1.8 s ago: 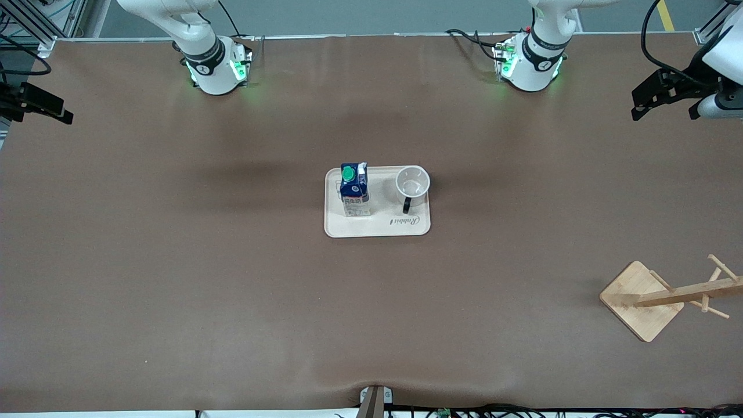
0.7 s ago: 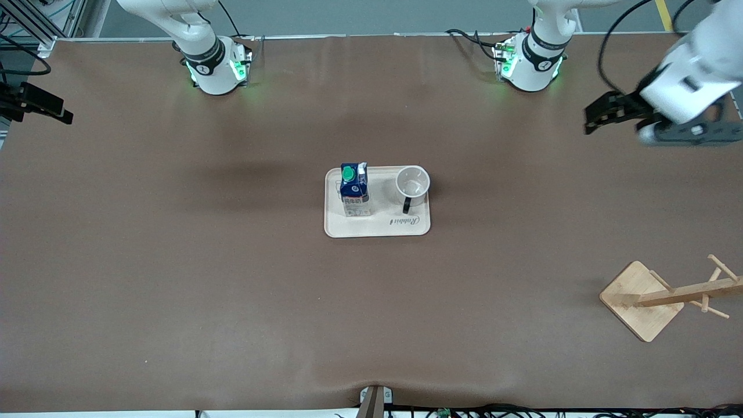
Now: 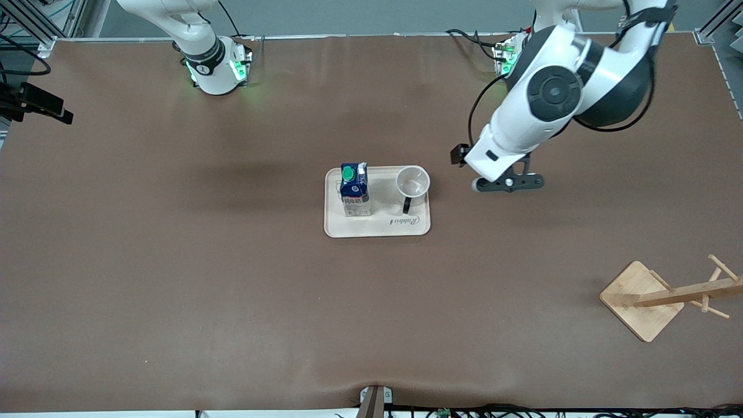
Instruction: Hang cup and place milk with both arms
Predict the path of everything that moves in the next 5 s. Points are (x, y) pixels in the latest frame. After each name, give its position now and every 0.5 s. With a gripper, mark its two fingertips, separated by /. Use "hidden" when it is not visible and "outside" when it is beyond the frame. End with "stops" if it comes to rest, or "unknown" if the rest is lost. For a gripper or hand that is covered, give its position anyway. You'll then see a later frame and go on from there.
white smiley mug: (412, 186) (412, 186) (412, 186) (412, 186) (450, 191) (493, 197) (554, 204) (632, 212) (692, 216) (696, 217) (698, 221)
robot's left gripper: (461, 162)/(500, 160) (433, 165)/(466, 170) (422, 178)/(446, 185) (424, 186)/(431, 188) (428, 197)/(430, 198) (500, 200)/(503, 201) (583, 206)/(586, 207) (656, 209)/(660, 209) (718, 214)/(721, 214) (714, 217)/(717, 217) (722, 222)/(725, 223)
robot's right gripper: (25, 117)/(70, 119) (25, 117)/(70, 119) (24, 117)/(69, 119) (24, 117)/(68, 119) (32, 121)/(73, 123) (57, 133)/(97, 134) (132, 158)/(170, 152) (228, 170)/(266, 171) (310, 166)/(346, 169) (333, 169)/(368, 173) (334, 173)/(368, 177)

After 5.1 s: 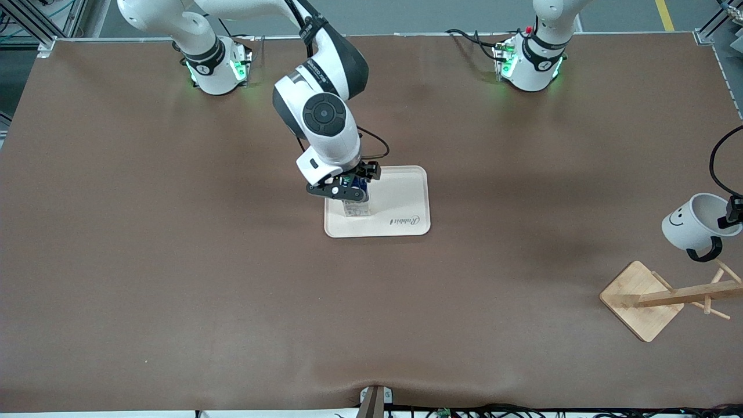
white smiley mug: (699, 223) (701, 225) (702, 226) (699, 227) (698, 232) (703, 241) (707, 251) (700, 260) (696, 266) (692, 273) (696, 265)
blue and white milk carton: (355, 190) (359, 190) (362, 190) (338, 193) (300, 197) (244, 203) (188, 208) (154, 216) stops
robot's left gripper: (722, 224)/(725, 225) (729, 226)/(732, 226) (726, 227)/(729, 228) (715, 231)/(718, 231) (723, 230)/(726, 231) (735, 234)/(739, 235) (736, 239)/outside (722, 241)/outside (674, 234)/(711, 233) (632, 210)/(675, 208) (622, 186)/(669, 186)
robot's right gripper: (335, 173)/(368, 178) (340, 176)/(372, 180) (350, 176)/(368, 178) (338, 176)/(356, 181) (287, 178)/(307, 186) (228, 187)/(248, 195) (170, 199)/(190, 205) (129, 209)/(148, 211) (130, 210)/(149, 212) (127, 209)/(152, 212) (120, 207)/(153, 211)

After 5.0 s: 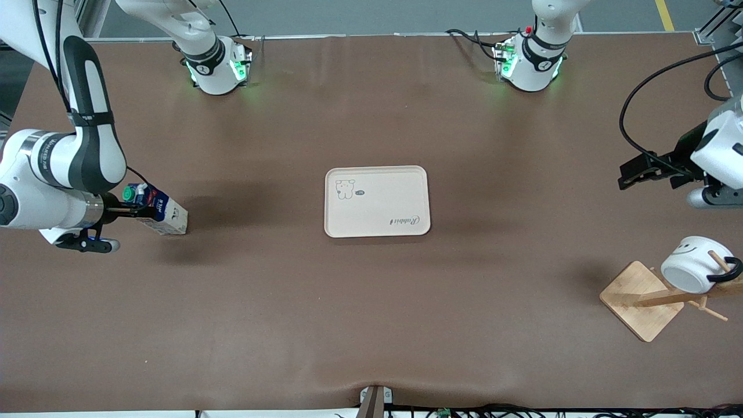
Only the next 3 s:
robot's left gripper: (623, 184)/(671, 183) (639, 152)/(692, 146) (622, 120)/(674, 117) (634, 101)/(687, 100) (633, 107)/(685, 106) (636, 114)/(688, 113) (633, 117)/(685, 116)
robot's right gripper: (120, 207)/(153, 211) (120, 208)/(152, 212) (98, 221)/(134, 225) (52, 189)/(92, 192) (21, 126)/(71, 125) outside/(48, 111) (2, 111)/(53, 111)

